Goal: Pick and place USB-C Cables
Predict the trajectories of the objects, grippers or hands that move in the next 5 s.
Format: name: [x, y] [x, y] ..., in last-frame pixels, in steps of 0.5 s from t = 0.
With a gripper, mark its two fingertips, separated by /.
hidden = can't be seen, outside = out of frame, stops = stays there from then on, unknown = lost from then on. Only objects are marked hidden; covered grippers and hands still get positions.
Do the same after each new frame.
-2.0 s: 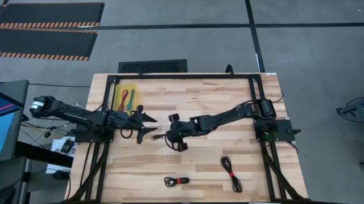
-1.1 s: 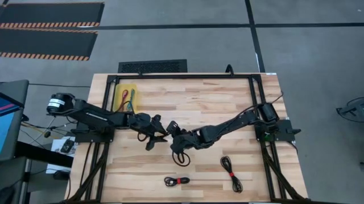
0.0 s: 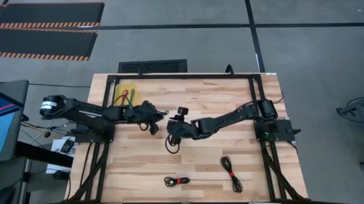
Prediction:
thin black cable: [161, 114] [138, 93] [136, 89] [135, 88] [134, 83] [131, 79] stops
robot's left gripper: [164, 117]/[164, 117] [136, 95]/[137, 95] [129, 93]/[131, 94] [126, 93]/[131, 94] [134, 84]/[138, 85] [133, 84]/[135, 84] [132, 81]/[136, 81] [132, 80]/[136, 80] [133, 81]/[136, 81] [136, 83]/[140, 84] [138, 83]/[140, 83]
robot's right gripper: [168, 123]/[170, 117] [169, 122]/[171, 116] [174, 122]/[175, 117] [177, 126]/[177, 121] [177, 126]/[177, 121] [177, 126]/[177, 121] [177, 126]/[177, 121] [177, 125]/[177, 121] [177, 125]/[177, 121] stops

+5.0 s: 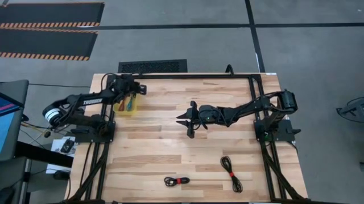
thin black cable: [131, 81] [129, 90] [129, 99] [129, 104] hidden [129, 105] stops
long black cable bundle with red strap: [231, 175] [231, 175] [231, 175] [231, 175] [231, 175] [231, 175] [231, 175] [231, 175] [230, 175] [184, 133] [178, 132]
robot's left gripper: [138, 83]/[140, 83] [133, 81]/[133, 81] [127, 94]/[127, 94] [127, 92]/[130, 93] [153, 101]/[154, 104] [157, 111]/[158, 116] [175, 121]/[176, 125] [178, 120]/[178, 128] [180, 120]/[180, 129] [180, 123]/[179, 132] [179, 123]/[180, 130]
robot's right gripper: [176, 122]/[176, 118] [176, 122]/[176, 118] [175, 121]/[176, 117] [175, 125]/[176, 121] [179, 135]/[180, 131] [210, 140]/[212, 137] [231, 169]/[237, 163] [232, 183]/[238, 177] [231, 178]/[231, 177] [187, 139]/[187, 139] [178, 136]/[179, 135]

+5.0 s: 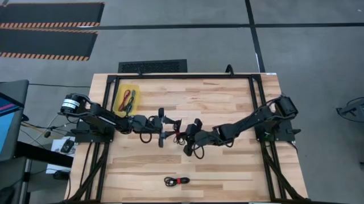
long black cable bundle with red strap: [178, 132] [179, 129] [178, 117] [180, 106] [181, 103] [175, 103] [160, 101] [144, 99] [128, 97] stops
robot's left gripper: [179, 123]/[180, 130] [179, 125]/[179, 125] [178, 113]/[178, 113] [180, 101]/[180, 101] [182, 98]/[182, 98] [178, 99]/[178, 100] [154, 96]/[154, 96] [136, 93]/[136, 93] [128, 90]/[129, 91] [127, 91]/[131, 93] [120, 90]/[125, 93]
robot's right gripper: [178, 136]/[179, 135] [178, 134]/[179, 131] [180, 131]/[184, 125] [187, 132]/[191, 128] [190, 137]/[194, 133] [191, 131]/[194, 127] [191, 131]/[194, 126] [190, 129]/[192, 125] [187, 131]/[189, 127] [188, 137]/[190, 132] [186, 155]/[187, 150]

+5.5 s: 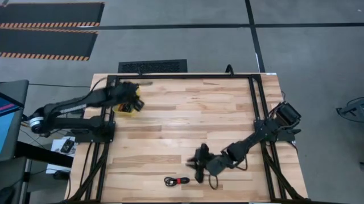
short black cable bundle with red strap: [176, 181] [176, 180] [176, 179] [174, 165] [167, 134] [159, 136] [159, 136] [160, 129] [148, 116] [137, 103] [125, 90]
robot's left gripper: [136, 93]/[139, 95] [150, 121]/[149, 125] [149, 130]/[148, 134] [153, 134]/[153, 141] [161, 130]/[162, 140] [161, 130]/[161, 141] [161, 134]/[161, 137] [163, 128]/[163, 130] [152, 113]/[153, 114] [132, 98]/[133, 98] [130, 94]/[131, 95]
robot's right gripper: [185, 165]/[187, 161] [183, 190]/[183, 180] [183, 184]/[184, 176] [179, 166]/[180, 164] [173, 137]/[174, 136] [166, 138]/[167, 136] [164, 137]/[165, 136] [167, 140]/[171, 132] [185, 136]/[191, 129] [183, 135]/[189, 128] [178, 130]/[183, 123]

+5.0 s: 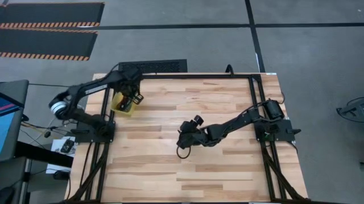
robot's left gripper: [130, 94]/[131, 95] [127, 97]/[128, 98] [122, 91]/[128, 95] [143, 90]/[148, 96] [140, 96]/[142, 103] [144, 106]/[144, 107] [143, 105]/[143, 105] [138, 106]/[138, 106] [137, 107]/[137, 107] [135, 105]/[135, 105] [137, 107]/[137, 107]
robot's right gripper: [178, 130]/[183, 123] [178, 131]/[183, 124] [179, 132]/[183, 125] [170, 143]/[173, 134] [174, 136]/[174, 128] [189, 115]/[189, 114] [200, 112]/[200, 112] [214, 113]/[214, 113] [220, 111]/[220, 111] [229, 111]/[229, 110] [235, 113]/[235, 112]

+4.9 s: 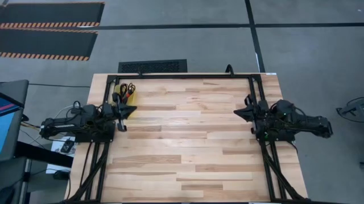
robot's left gripper: [137, 107]/[137, 107] [138, 108]/[138, 108] [140, 111]/[140, 111] [141, 125]/[141, 125] [142, 120]/[142, 120] stops
robot's right gripper: [234, 112]/[234, 111] [232, 119]/[232, 119] [229, 122]/[229, 122] [229, 125]/[229, 124] [229, 128]/[229, 127] stops

